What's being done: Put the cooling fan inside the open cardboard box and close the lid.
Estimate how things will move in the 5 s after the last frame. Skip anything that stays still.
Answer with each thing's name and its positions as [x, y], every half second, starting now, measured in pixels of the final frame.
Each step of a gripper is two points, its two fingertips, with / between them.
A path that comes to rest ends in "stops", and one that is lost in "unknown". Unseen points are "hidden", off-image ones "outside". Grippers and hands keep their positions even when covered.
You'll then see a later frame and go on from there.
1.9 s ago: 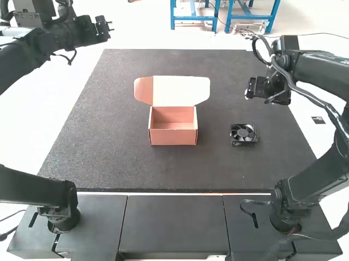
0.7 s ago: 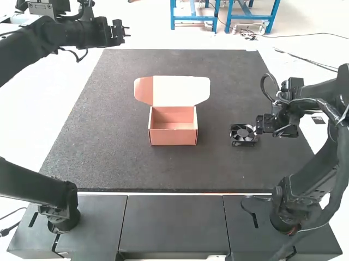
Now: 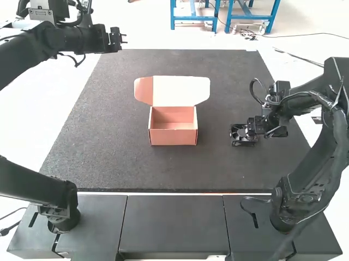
black cooling fan: [243, 135] [243, 135] [243, 135] [242, 135] [223, 131] [198, 125] [176, 120] [172, 116] stops
robot's left gripper: [106, 44]/[128, 41] [100, 48]/[122, 45] [101, 50]/[123, 47] [101, 50]/[123, 47] [101, 55]/[123, 52] [100, 56]/[122, 53] [98, 64]/[121, 62] [97, 67]/[120, 64] [98, 71]/[120, 68] [98, 75]/[121, 72] [98, 74]/[121, 72]
robot's right gripper: [249, 134]/[270, 134] [250, 133]/[269, 133] [253, 135]/[261, 135] [254, 136]/[254, 136] [254, 135]/[254, 135] [235, 119]/[235, 119] [187, 116]/[187, 116] [183, 110]/[183, 110] [185, 109]/[185, 109] [184, 111]/[184, 111] [184, 113]/[184, 113]

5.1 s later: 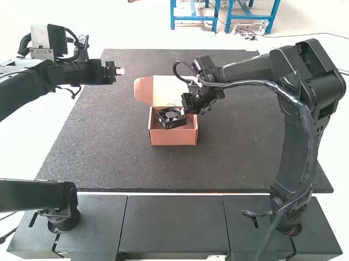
black cooling fan: [172, 117] [176, 114] [175, 125] stops
robot's left gripper: [98, 74]/[121, 72] [99, 78]/[121, 76] [99, 78]/[121, 76] [109, 85]/[130, 85] [112, 89]/[132, 88] [112, 89]/[132, 88] [111, 89]/[132, 88] [111, 90]/[132, 89] [111, 90]/[132, 89] [111, 89]/[132, 88] [111, 87]/[132, 86]
robot's right gripper: [184, 113]/[184, 113] [187, 109]/[187, 109] [184, 111]/[189, 110] [181, 78]/[199, 76] [201, 79]/[220, 76] [206, 77]/[220, 75] [200, 84]/[208, 83] [197, 84]/[205, 82] [200, 79]/[208, 78] [203, 81]/[208, 80] [204, 81]/[207, 81]

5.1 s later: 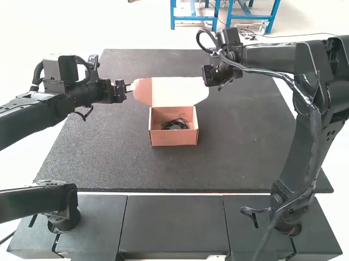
robot's left gripper: [111, 87]/[132, 86] [113, 87]/[133, 86] [120, 83]/[139, 81] [125, 83]/[140, 82] [130, 85]/[137, 84] [133, 84]/[135, 84] [136, 83]/[136, 83] [130, 84]/[144, 83] [123, 81]/[138, 79] [136, 86]/[142, 86] [137, 88]/[143, 87]

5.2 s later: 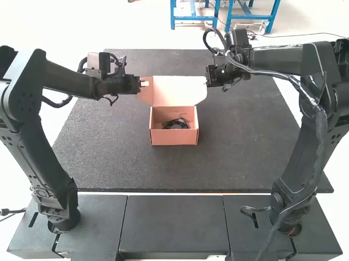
black cooling fan: [176, 127] [176, 127] [176, 127] [176, 127] [172, 128] [170, 128] [170, 129] stops
pink and white cardboard box: [172, 109] [172, 109] [172, 109] [174, 108] [170, 109] [168, 112] [167, 115] [167, 119] [167, 123] stops
robot's left gripper: [136, 84]/[145, 83] [134, 82]/[138, 81] [134, 81]/[134, 81] [138, 78]/[138, 78] [148, 76]/[148, 76] [146, 92]/[146, 92] [143, 103]/[143, 103] [141, 114]/[141, 114] [143, 126]/[143, 126] [142, 132]/[142, 132] [141, 134]/[141, 134]
robot's right gripper: [204, 82]/[204, 82] [204, 82]/[204, 82] [204, 82]/[204, 82] [204, 81]/[204, 81] [192, 83]/[192, 83] [189, 99]/[189, 99] [187, 108]/[187, 108] [190, 116]/[190, 116] [192, 122]/[192, 122] [193, 127]/[193, 127] [193, 127]/[193, 127]

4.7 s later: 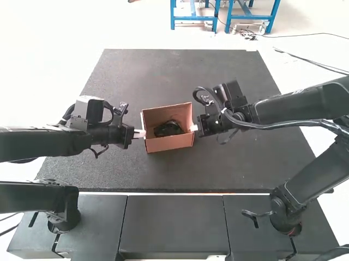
robot's left gripper: [142, 134]/[142, 134] [136, 132]/[145, 136] [132, 114]/[146, 119] [133, 62]/[148, 64] [152, 86]/[164, 88] [148, 103]/[161, 106] [153, 114]/[165, 118] [151, 124]/[163, 127] [153, 130]/[165, 135] [150, 124]/[164, 130] [104, 69]/[128, 76]
robot's right gripper: [193, 128]/[193, 128] [188, 128]/[196, 126] [187, 127]/[205, 122] [190, 128]/[208, 122] [189, 117]/[207, 112] [196, 109]/[214, 105] [195, 110]/[213, 107] [195, 110]/[212, 107] [195, 111]/[212, 108] [195, 100]/[213, 96] [251, 61]/[278, 63]

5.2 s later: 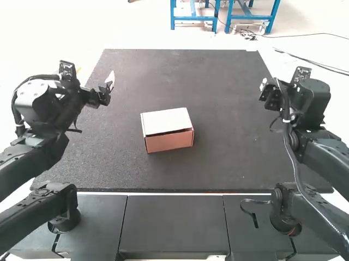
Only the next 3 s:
robot's left gripper: [82, 69]/[111, 76] [55, 73]/[92, 83] [76, 87]/[107, 104] [78, 87]/[109, 104] [73, 111]/[102, 116] [72, 112]/[101, 116] unknown
robot's right gripper: [266, 83]/[293, 87] [270, 93]/[298, 97] [277, 89]/[308, 92] [284, 88]/[315, 94] [265, 115]/[293, 116] [256, 120]/[283, 118] unknown

